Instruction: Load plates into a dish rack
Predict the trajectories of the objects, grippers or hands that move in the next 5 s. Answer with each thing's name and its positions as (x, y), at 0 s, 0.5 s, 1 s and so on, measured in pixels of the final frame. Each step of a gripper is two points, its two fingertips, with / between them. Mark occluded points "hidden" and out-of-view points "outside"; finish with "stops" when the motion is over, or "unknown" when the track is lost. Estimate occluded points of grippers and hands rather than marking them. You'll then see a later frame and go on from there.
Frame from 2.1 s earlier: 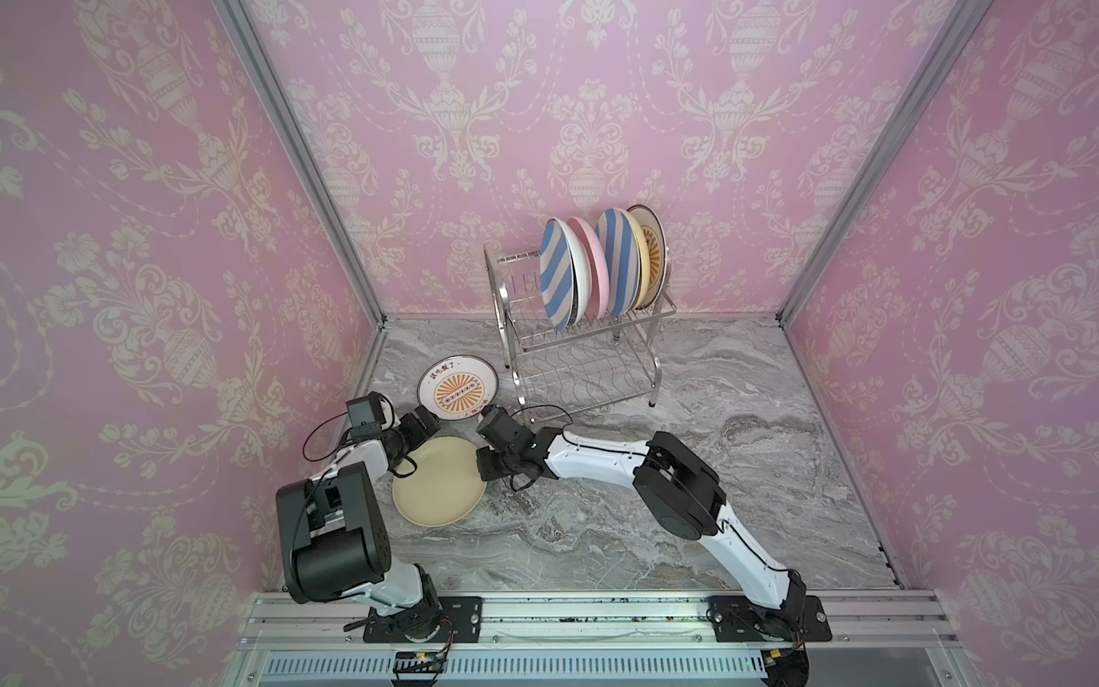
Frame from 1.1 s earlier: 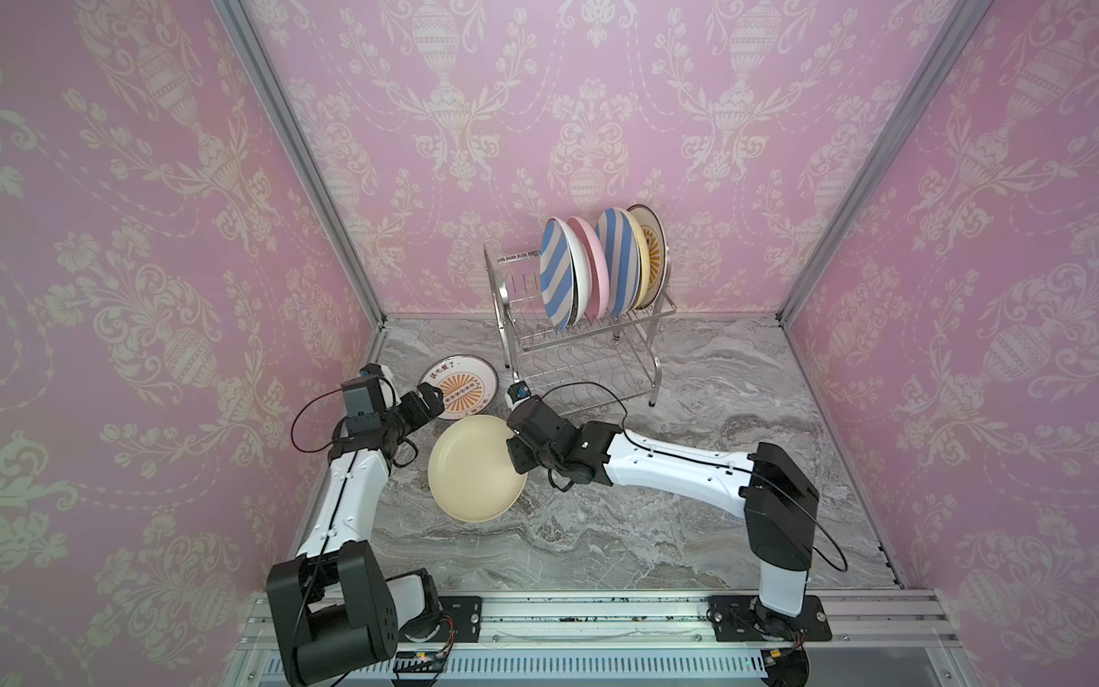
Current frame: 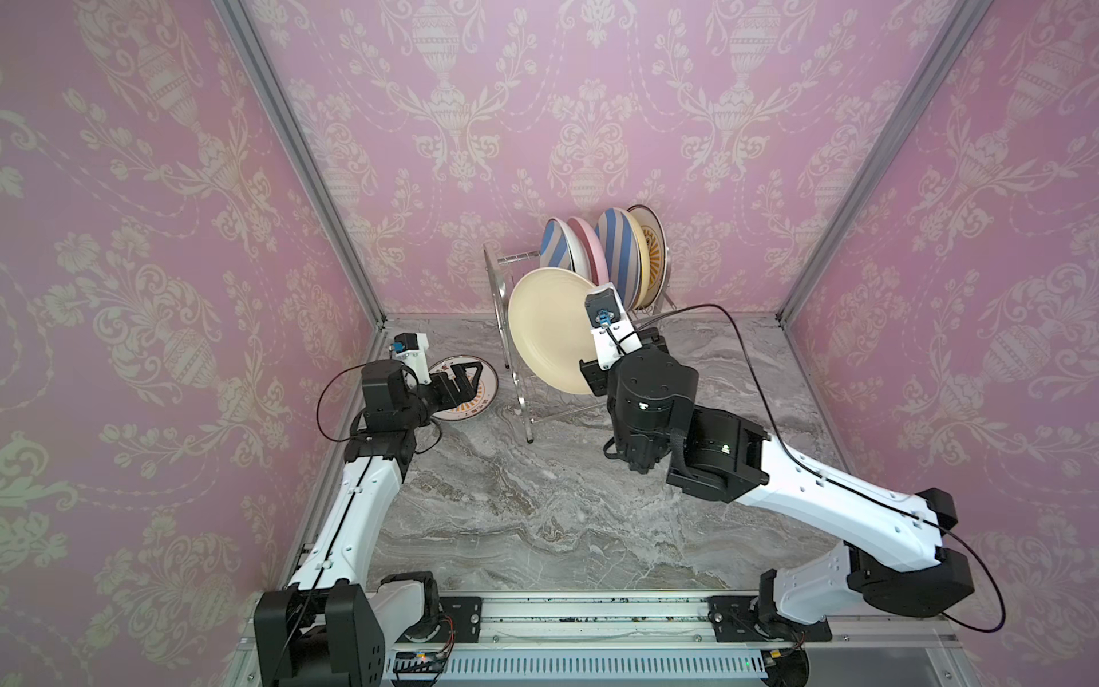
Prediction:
cream plate: (563, 331) (553, 267) (550, 247) (535, 247) (536, 252) (532, 270) (532, 271) (532, 272) (531, 273) (531, 270) (531, 262)
robot's right gripper: (614, 315)/(617, 314) (580, 254)/(582, 253) (586, 243)/(587, 243) (560, 241)/(562, 240) (562, 242)/(563, 241) (555, 256)/(557, 255) (556, 259)/(557, 259) (552, 267)/(554, 266) (557, 270)/(558, 270) (564, 253)/(565, 253) (569, 248)/(571, 247)

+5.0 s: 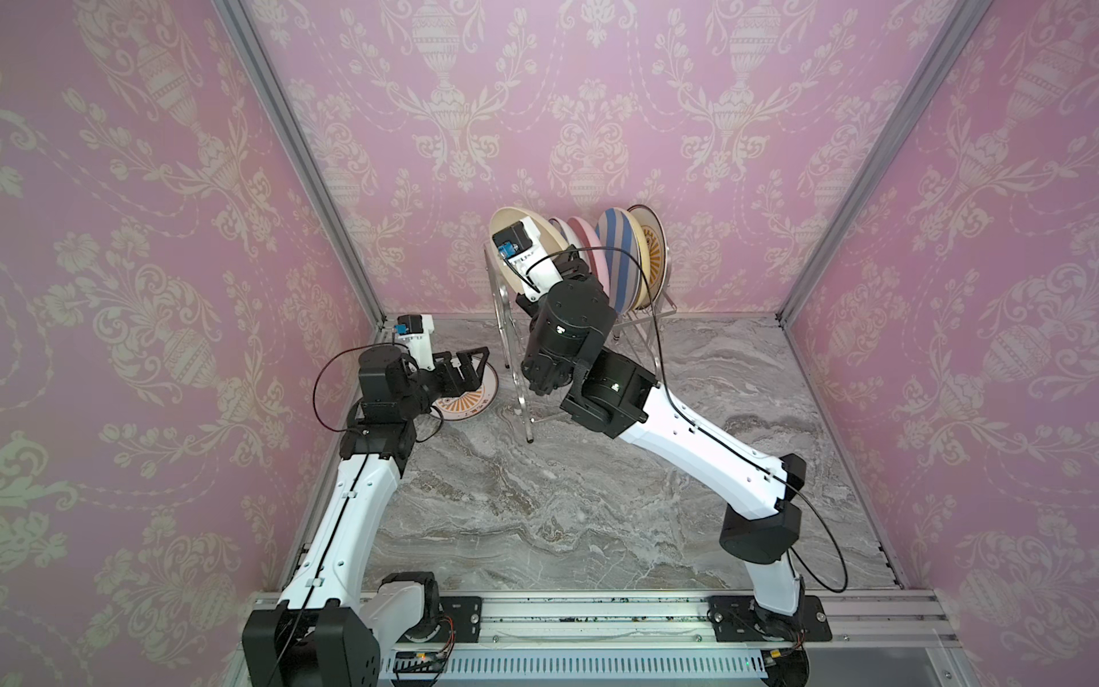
cream plate: (531, 261) (622, 371) (628, 488) (623, 500) (622, 500) (622, 500) (622, 500) (620, 499) (617, 497) (624, 459) (627, 364)
robot's left gripper: (450, 355)/(487, 351) (458, 358)/(497, 358) (509, 408)/(545, 417) (510, 418)/(546, 427) (506, 418)/(544, 427) (502, 427)/(540, 436) (497, 426)/(536, 435) (496, 426)/(535, 434) (493, 425)/(533, 433) (487, 420)/(528, 427) (470, 371)/(511, 376)
robot's right gripper: (573, 249)/(574, 248) (675, 354)/(677, 354) (675, 499)/(676, 500) (663, 509)/(664, 510) (655, 497)/(685, 508) (647, 467)/(672, 463) (646, 477)/(663, 471) (649, 477)/(659, 473) (650, 478)/(652, 478) (663, 447)/(665, 446) (687, 342)/(690, 341)

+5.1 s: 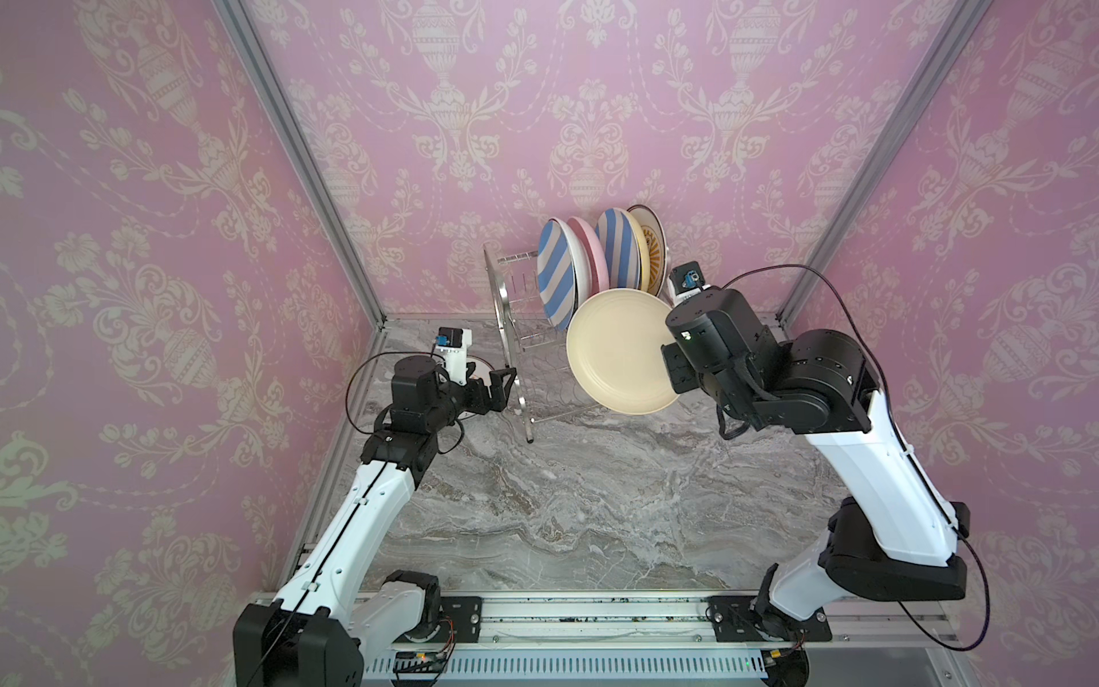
cream plate: (627, 350) (561, 281) (550, 233) (542, 247) (537, 255) (534, 259) (541, 265) (553, 268) (553, 277) (553, 287) (546, 279)
robot's left gripper: (474, 366)/(514, 371) (498, 345)/(532, 358) (495, 354)/(529, 370) (493, 357)/(527, 370) (499, 349)/(532, 366) (518, 347)/(548, 366) (538, 353)/(565, 375) (542, 371)/(571, 395) (449, 361)/(492, 363) (441, 372)/(483, 370) (446, 379)/(487, 376)
robot's right gripper: (683, 334)/(686, 333) (609, 271)/(612, 270) (598, 234)/(601, 233) (583, 250)/(585, 250) (578, 255)/(580, 254) (578, 257)/(580, 257) (593, 257)/(596, 256) (602, 265)/(604, 265) (600, 268)/(602, 268) (598, 277)/(600, 276) (591, 261)/(593, 260)

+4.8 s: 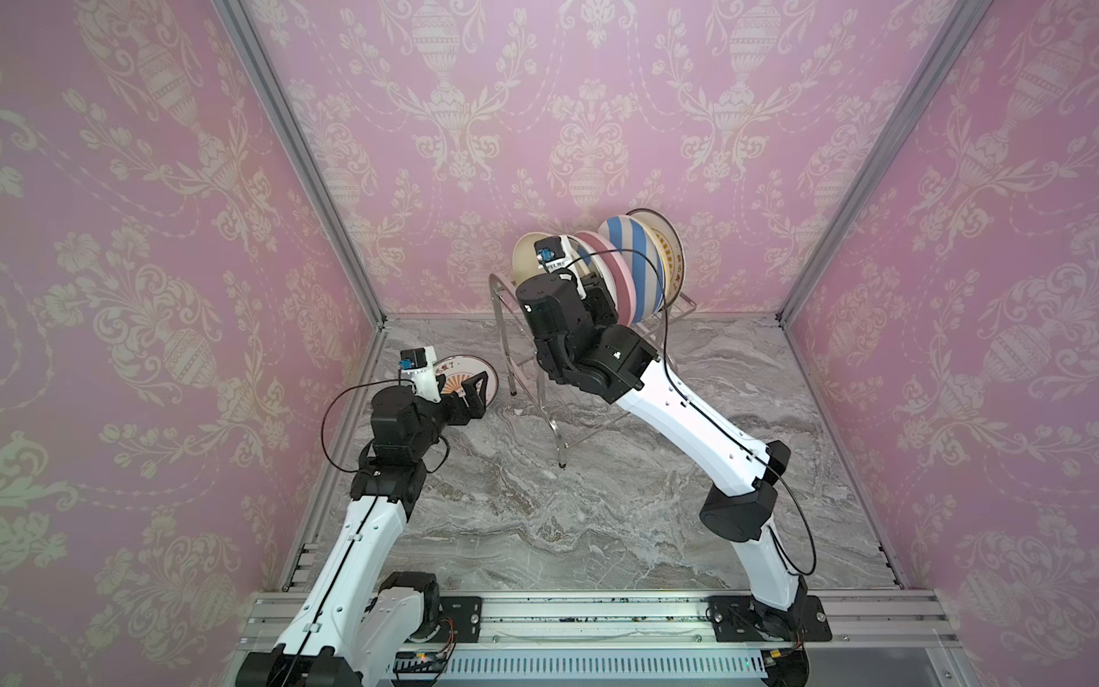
cream plate: (548, 283) (543, 271) (549, 278) (557, 289) (560, 298) stops
robot's left gripper: (445, 378)/(485, 375) (448, 379)/(488, 377) (449, 381)/(489, 379) (450, 379)/(489, 378) (450, 381)/(490, 379) (449, 377)/(488, 374) (437, 367)/(480, 362) (434, 348)/(478, 343) (433, 322)/(475, 319) stops
robot's right gripper: (593, 275)/(596, 275) (575, 264)/(577, 263) (586, 272)/(588, 271) (601, 291)/(606, 289) (589, 302)/(606, 295) (575, 303)/(606, 290) (587, 296)/(633, 280) (650, 333)/(704, 318) (708, 419)/(760, 411) (675, 455)/(719, 445) (640, 467)/(681, 454)

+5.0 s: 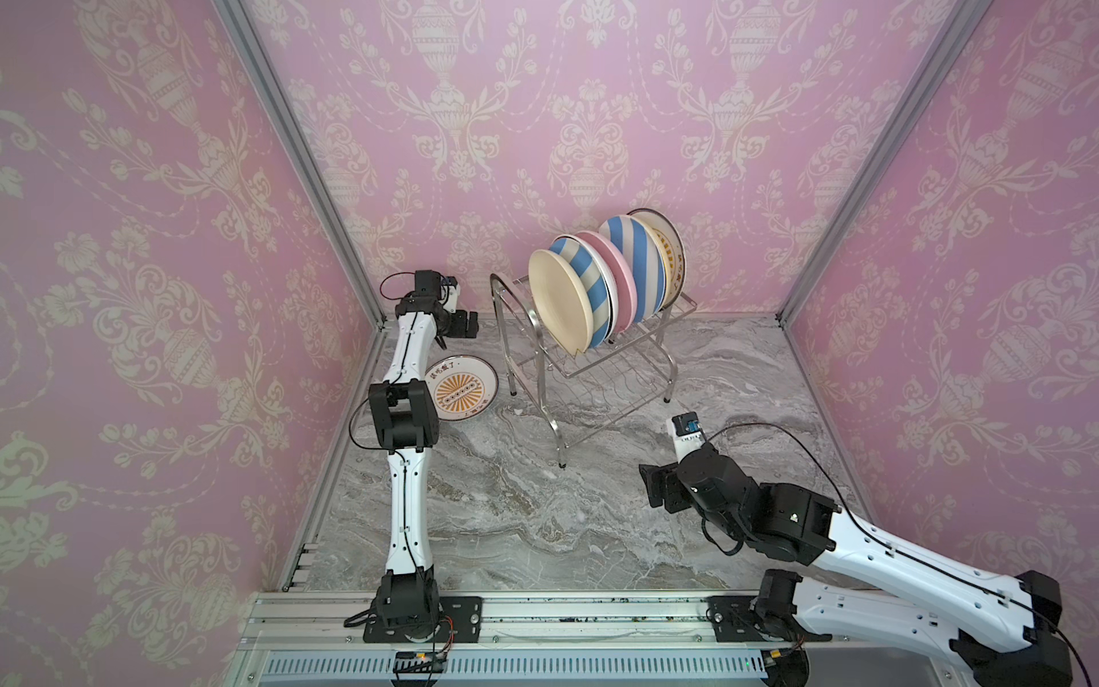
white plate with orange sunburst: (459, 388) (459, 388) (458, 389) (457, 398) (459, 429) (469, 458) (487, 480) (497, 487) (505, 491) (514, 496) (516, 496)
robot's left gripper: (441, 327)/(475, 328) (444, 342)/(477, 344) (453, 349)/(486, 353) (455, 358)/(488, 362) (449, 397)/(484, 397) (449, 419)/(485, 413) (455, 455)/(491, 441) (463, 460)/(497, 444) (468, 464)/(502, 447) (476, 478)/(509, 460) (479, 477)/(511, 459)
robot's right gripper: (640, 467)/(681, 455) (638, 469)/(676, 458) (653, 466)/(692, 458) (656, 464)/(696, 456) (641, 474)/(681, 461) (590, 492)/(623, 479) (546, 509)/(572, 503) (530, 495)/(549, 497) (529, 492)/(543, 495) (548, 494)/(555, 496) (553, 492)/(555, 493)

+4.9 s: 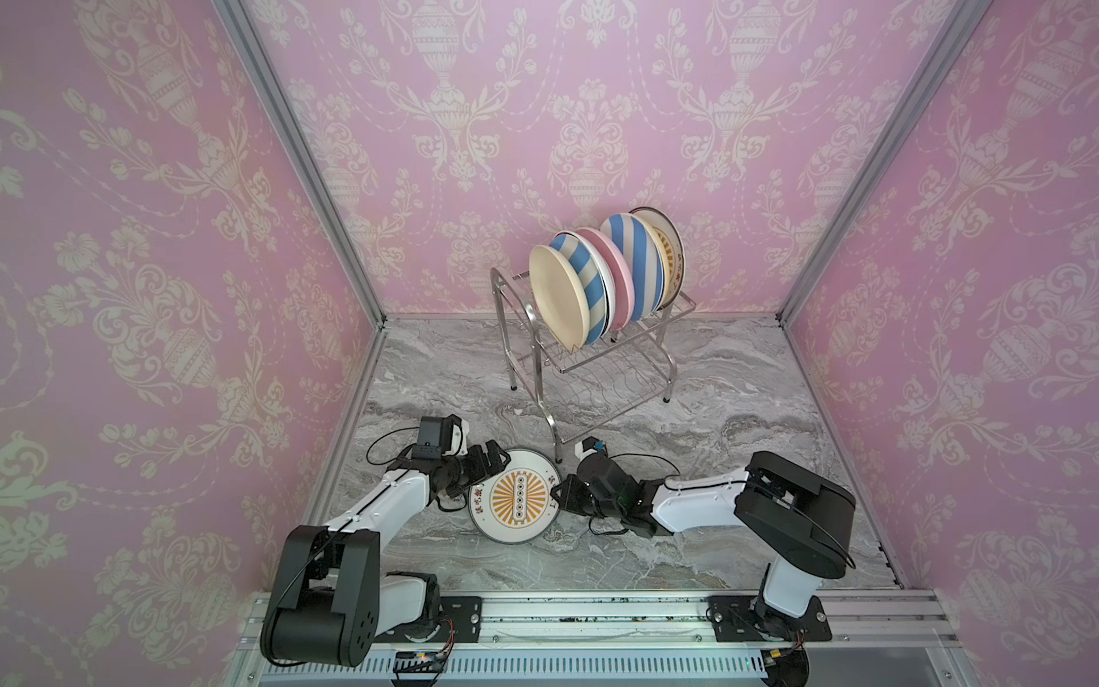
white plate with orange sunburst: (515, 495) (519, 502) (563, 471) (618, 393) (599, 318) (572, 285) (555, 283) (542, 284) (539, 292) (542, 298) (548, 302)
robot's left gripper: (477, 477)/(510, 459) (479, 473)/(512, 456) (476, 435)/(510, 421) (471, 420)/(506, 407) stops
robot's right gripper: (552, 492)/(555, 493) (556, 492)/(558, 492) (598, 456)/(601, 455) (669, 387)/(672, 386) (637, 322)/(641, 321) (608, 285)/(612, 284) (572, 281)/(575, 280) (566, 279)/(569, 278) (562, 284)/(565, 283) (562, 290)/(566, 289) (557, 294)/(567, 290)

